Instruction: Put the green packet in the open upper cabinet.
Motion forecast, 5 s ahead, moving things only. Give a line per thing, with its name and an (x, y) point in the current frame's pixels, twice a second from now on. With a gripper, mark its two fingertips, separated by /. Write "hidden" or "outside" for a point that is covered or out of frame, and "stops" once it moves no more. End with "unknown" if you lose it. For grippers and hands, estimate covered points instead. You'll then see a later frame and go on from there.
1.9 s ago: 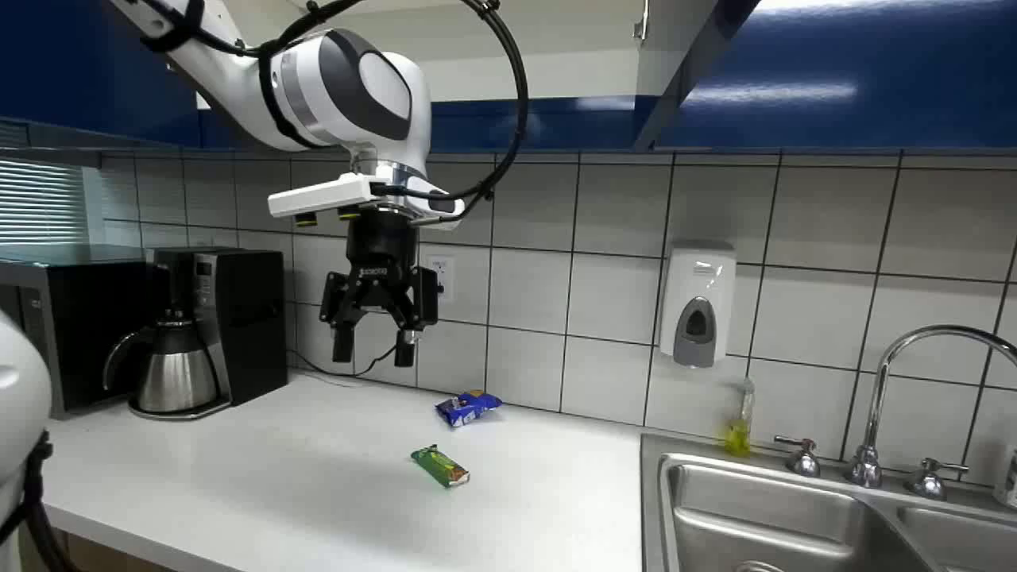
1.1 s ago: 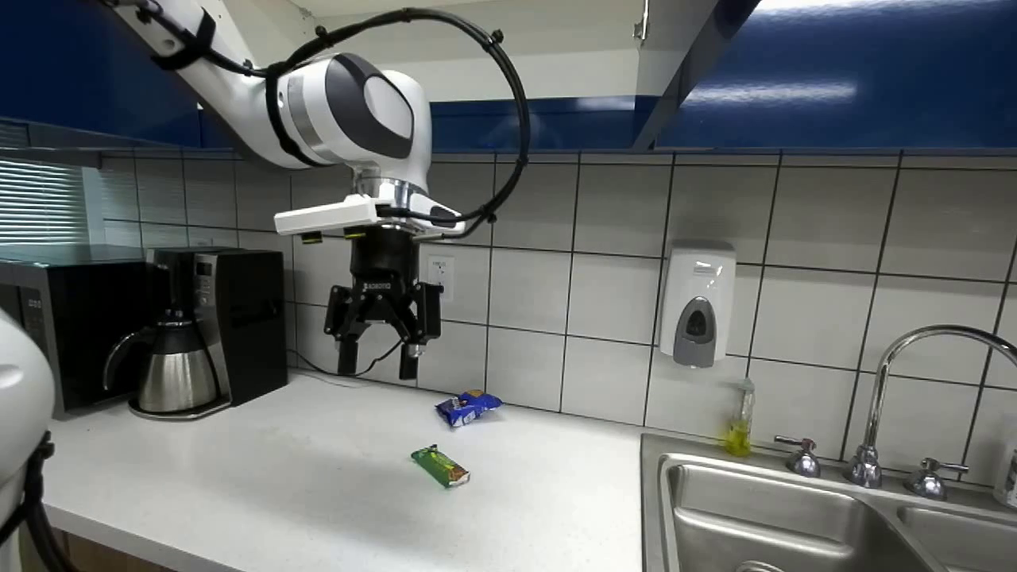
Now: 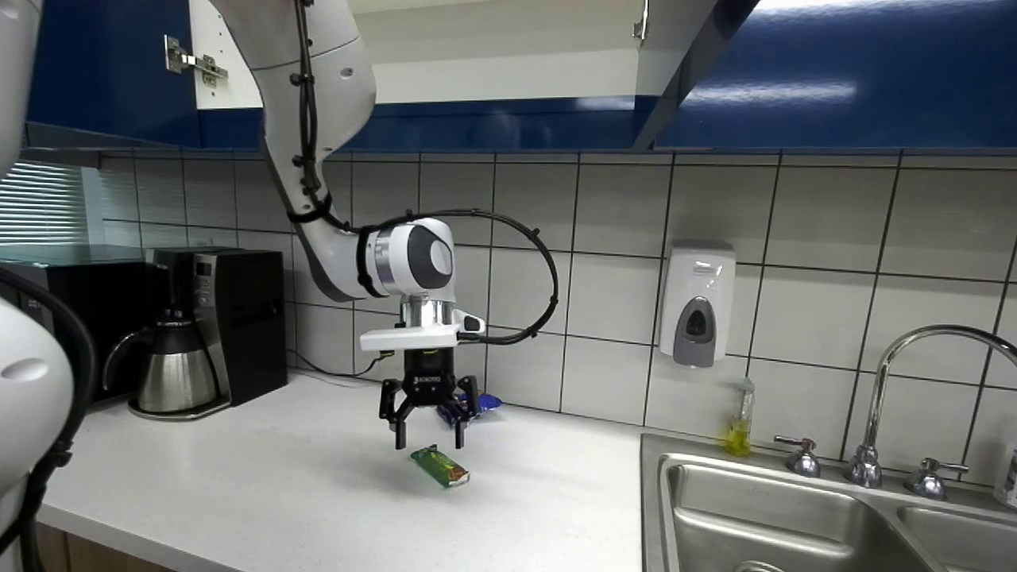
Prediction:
green snack packet: (440, 466) (440, 466) (440, 466) (440, 466) (440, 466) (443, 466) (447, 466) (447, 460) (441, 449) (433, 446) (419, 454)
gripper: (458, 447)/(403, 449) (456, 445)/(404, 452) (460, 457)/(410, 465) (464, 456)/(417, 466) (459, 460)/(415, 472) (451, 464)/(418, 474) (452, 464)/(432, 470) (462, 464)/(441, 468) (454, 449)/(433, 448) (451, 442)/(431, 440) (440, 455)/(418, 453)

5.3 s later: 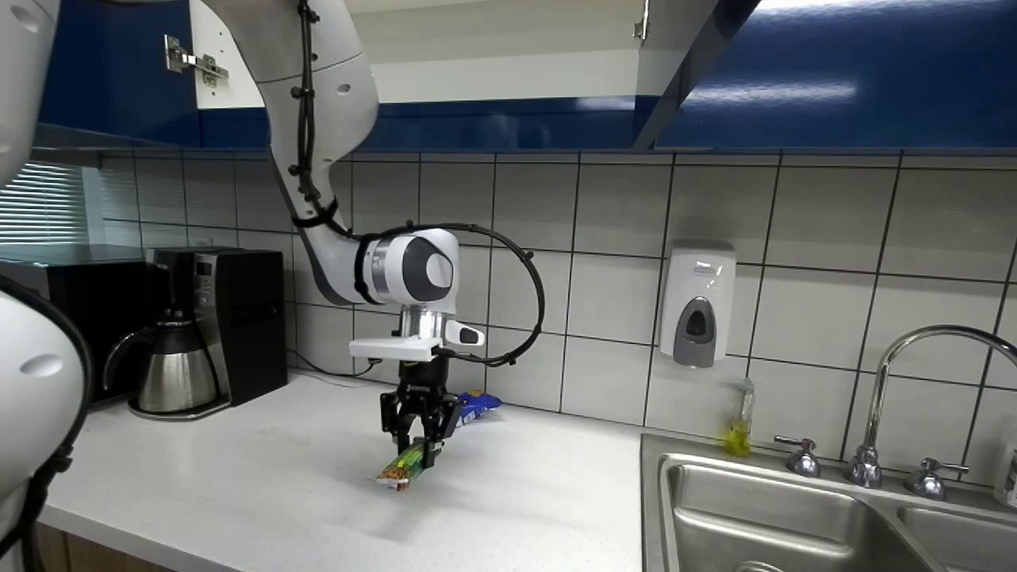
green snack packet: (408, 464) (382, 455) (358, 442) (343, 358) (329, 264) (323, 167) (317, 103) (315, 51) (331, 41) (351, 46) (368, 51)
gripper: (427, 467)/(404, 464) (402, 486)/(375, 482) (386, 451)/(357, 447) (371, 368)/(343, 365) (364, 270)/(336, 269) (360, 173)/(332, 175) (350, 97)/(323, 101) (350, 56)/(326, 61) (361, 47)/(340, 52) (379, 56)/(359, 60) (395, 56)/(376, 59)

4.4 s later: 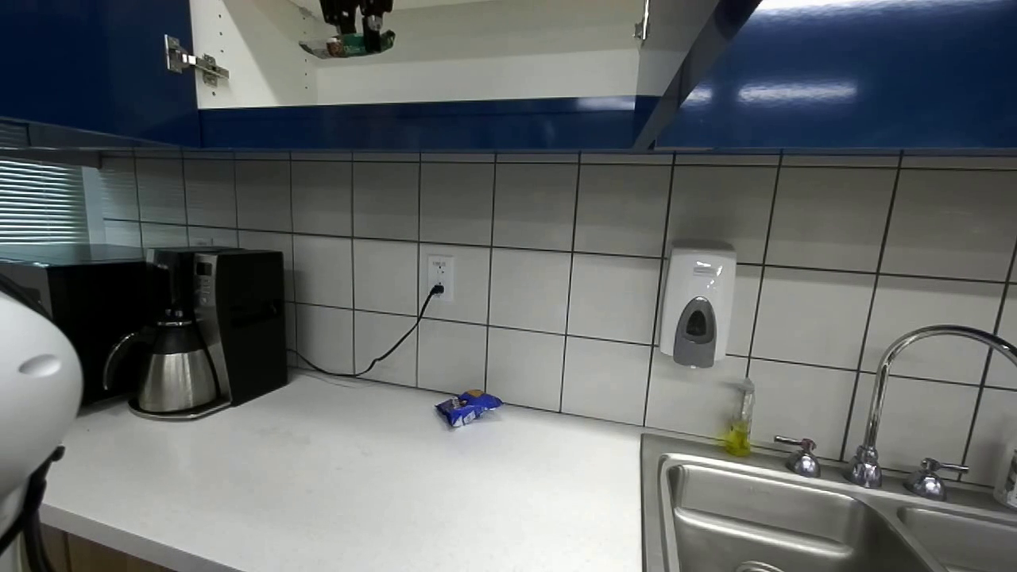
green snack packet: (348, 45) (365, 50) (381, 55) (393, 69) (401, 86) (403, 95) stops
gripper: (375, 53)/(356, 57) (393, 57)/(374, 60) (402, 59)/(383, 60) (412, 70)/(394, 69) (420, 90)/(404, 88) (427, 106)/(406, 104) (433, 107)/(401, 104) (436, 103)/(404, 100) (439, 89)/(407, 87) (433, 74)/(399, 73) (423, 60)/(387, 59)

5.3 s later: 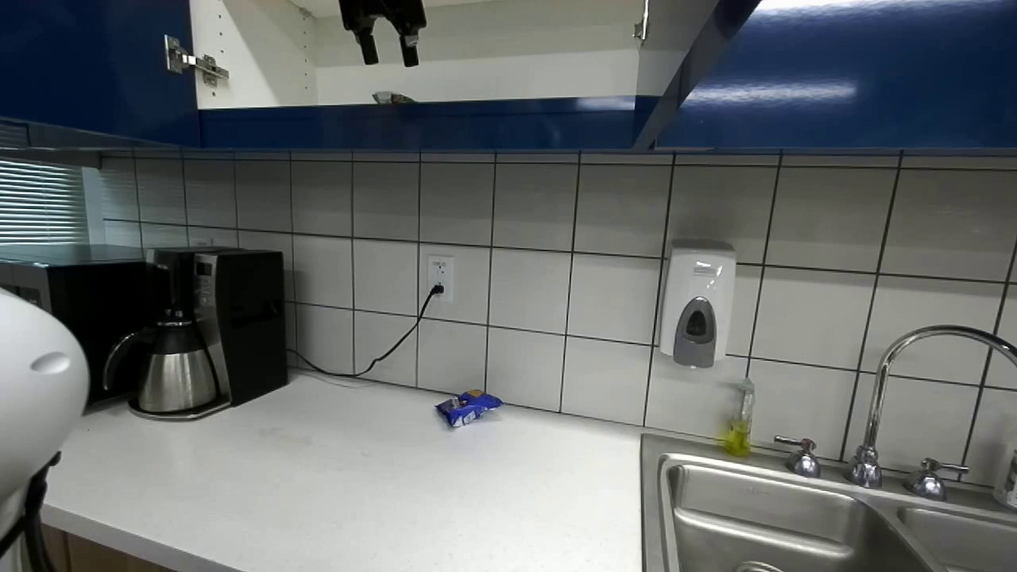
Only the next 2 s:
gripper: (413, 66)/(374, 65) (394, 96)/(347, 97) (374, 158)/(318, 160) (340, 244)/(281, 244) (325, 290)/(265, 290)

